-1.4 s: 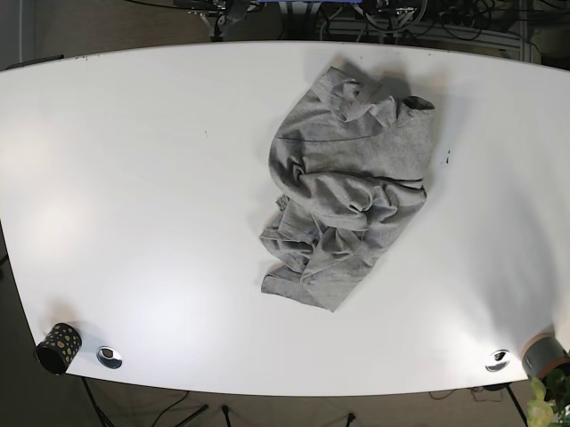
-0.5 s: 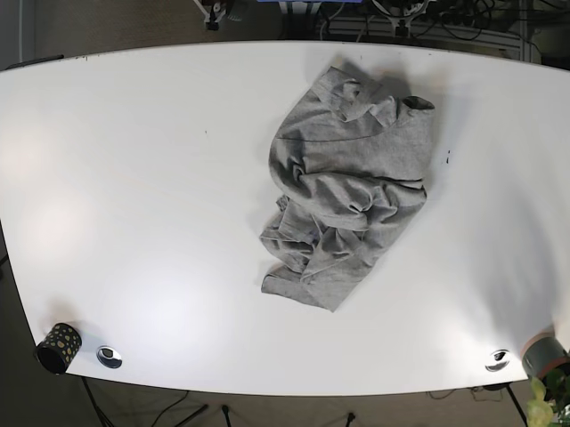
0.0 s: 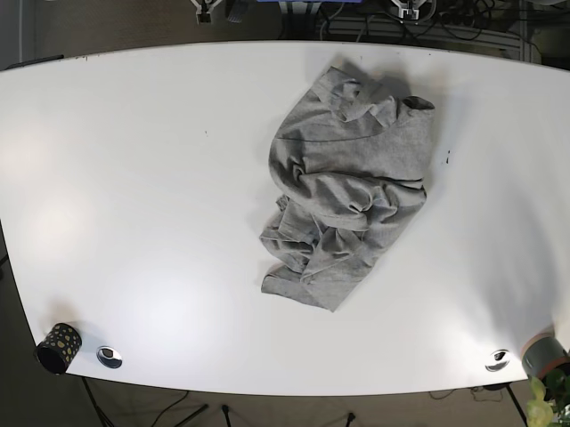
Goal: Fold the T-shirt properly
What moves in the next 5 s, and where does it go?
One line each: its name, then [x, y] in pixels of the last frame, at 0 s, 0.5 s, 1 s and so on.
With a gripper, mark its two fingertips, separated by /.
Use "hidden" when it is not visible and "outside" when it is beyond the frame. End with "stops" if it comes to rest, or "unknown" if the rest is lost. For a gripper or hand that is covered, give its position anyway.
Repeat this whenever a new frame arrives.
robot's left gripper: [410, 4]/[387, 1] [426, 2]/outside [455, 1]/outside [491, 25]/[461, 23] [500, 62]/[460, 61] [496, 110]/[452, 106] [490, 126]/[446, 120] [489, 121]/[445, 115] stops
robot's right gripper: outside outside outside [180, 13]/[169, 15] [188, 75]/[177, 76] [254, 119]/[222, 125] [282, 171]/[249, 179] [305, 192]/[275, 204] [319, 221]/[292, 233] [326, 218]/[300, 228] [338, 197]/[319, 206]

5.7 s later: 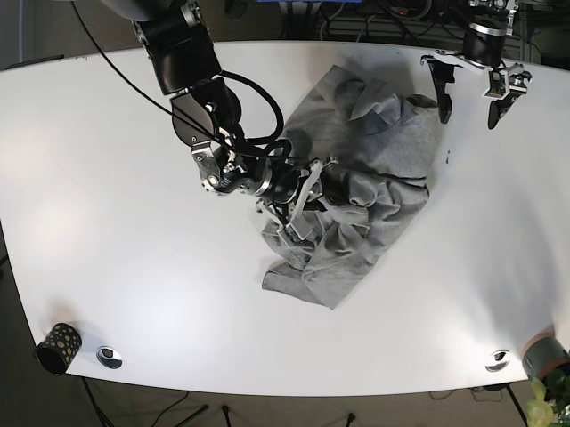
grey T-shirt: [351, 186] [351, 186] [321, 202] [277, 249] [256, 277] [245, 283] [234, 290] [226, 294] [221, 294] [217, 295] [215, 297]
robot's left gripper: [489, 119]/[446, 112] [483, 115]/[442, 108] [432, 117]/[390, 101] [394, 134]/[355, 113] [351, 152]/[314, 129] [331, 180]/[294, 160] [315, 195]/[291, 182] [310, 198]/[309, 198] [337, 215]/[336, 214] [357, 212]/[317, 194] [335, 237]/[299, 218]
robot's right gripper: [337, 200]/[329, 205] [324, 228]/[321, 230] [276, 316]/[273, 318] [238, 374]/[235, 377] [200, 418]/[197, 421] [188, 421]/[184, 423] [178, 425]/outside [159, 418]/[155, 420] [139, 419]/[135, 421] stops

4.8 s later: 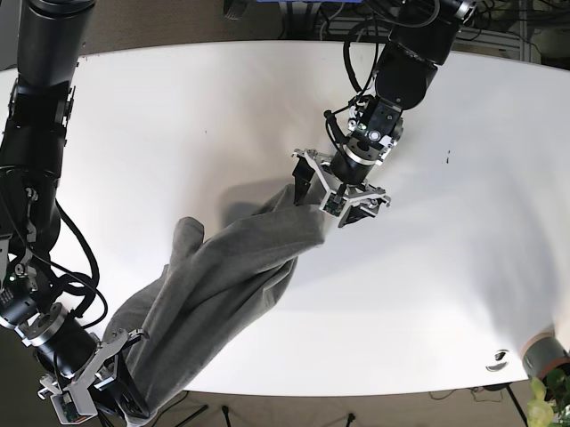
grey T-shirt: [214, 295] [217, 300] [220, 306] [233, 318] [307, 365] [258, 347] [280, 268] [286, 232] [285, 210] [285, 203] [285, 195]
robot's left gripper: [339, 229]/[302, 209] [322, 238]/[299, 227] [315, 238]/[314, 237] [384, 284]/[382, 284] [445, 403]/[443, 403] [427, 342]/[426, 341] [409, 211]/[408, 210] [429, 170]/[427, 169] [431, 141]/[429, 141] [464, 138]/[421, 126] [482, 211]/[435, 203]
robot's right gripper: [141, 418]/[137, 420] [142, 418]/[138, 420] [141, 418]/[138, 420] outside outside outside [121, 303]/[119, 304] [118, 220]/[116, 220] [122, 157]/[120, 157] [141, 145]/[108, 139] [129, 214]/[94, 205]

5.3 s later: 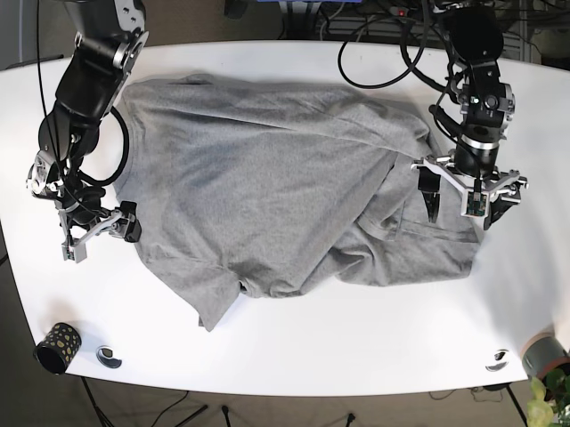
grey T-shirt: [285, 190] [285, 190] [285, 190] [286, 190] [286, 190] [286, 190] [286, 192] [286, 199] [287, 206] [289, 222] [289, 324]
robot's left gripper: [486, 229]/[438, 222] [488, 242]/[442, 237] [520, 265]/[478, 268] [504, 273]/[468, 279] [474, 266]/[439, 266] [484, 266]/[449, 266] [482, 263]/[448, 262] [452, 267]/[440, 266] [460, 281]/[457, 281] [470, 322]/[467, 321] [508, 422]/[505, 422]
robot's right gripper: [133, 237]/[99, 230] [138, 238]/[106, 229] [169, 241]/[140, 234] [159, 234]/[157, 233] [159, 234]/[157, 233] [159, 234]/[157, 234] [161, 234]/[159, 233] [161, 234]/[159, 233] [151, 242]/[149, 242] [139, 287]/[137, 287] [99, 399]/[96, 399]

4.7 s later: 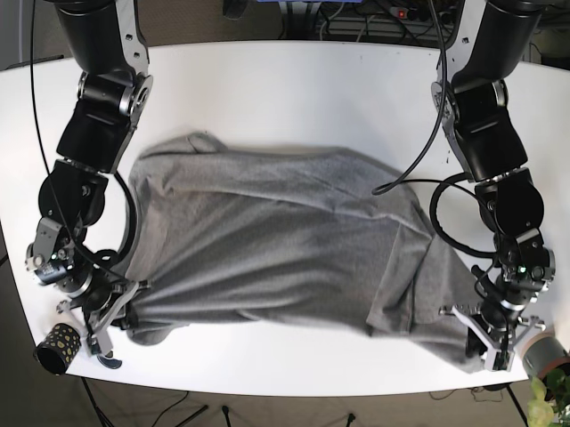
grey T-shirt: [294, 242] [285, 378] [316, 396] [294, 295] [301, 249] [313, 219] [317, 182] stops
robot's left gripper: [478, 357]/[475, 356] outside outside [515, 333]/[512, 333] [508, 227]/[505, 226] [514, 170]/[512, 169] [522, 129]/[508, 124] [544, 173]/[510, 163] [552, 234]/[517, 229] [545, 256]/[512, 255] [544, 255]/[512, 254]
robot's right gripper: [129, 325]/[127, 325] outside outside [88, 299]/[86, 299] [111, 197]/[109, 197] [129, 140]/[127, 141] [144, 91]/[122, 96] [142, 143]/[106, 149] [139, 224]/[105, 226] [152, 254]/[122, 250] [168, 248]/[140, 243]

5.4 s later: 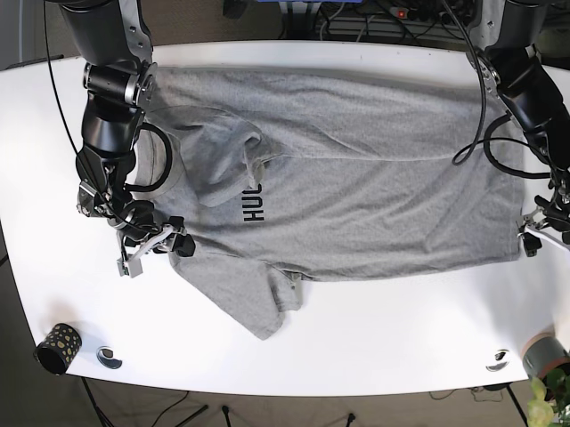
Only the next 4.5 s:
grey T-shirt: [317, 182] [317, 182] [317, 183] [316, 183] [316, 183] [317, 239] [319, 331] [321, 402] [310, 354] [312, 283]
robot's left gripper: [567, 246]/[533, 255] [539, 247]/[507, 254] [531, 237]/[499, 245] [513, 240]/[494, 243] [502, 241]/[501, 241] [493, 280]/[492, 280] [516, 386]/[514, 387] outside [553, 393]/[552, 394] [538, 267]/[537, 267]
robot's right gripper: [188, 249]/[166, 245] [178, 244]/[176, 244] [178, 244]/[176, 244] [178, 244]/[177, 244] [178, 244]/[177, 244] [163, 277]/[161, 277] [124, 376]/[123, 376] outside [89, 375]/[87, 376] [120, 240]/[118, 240]

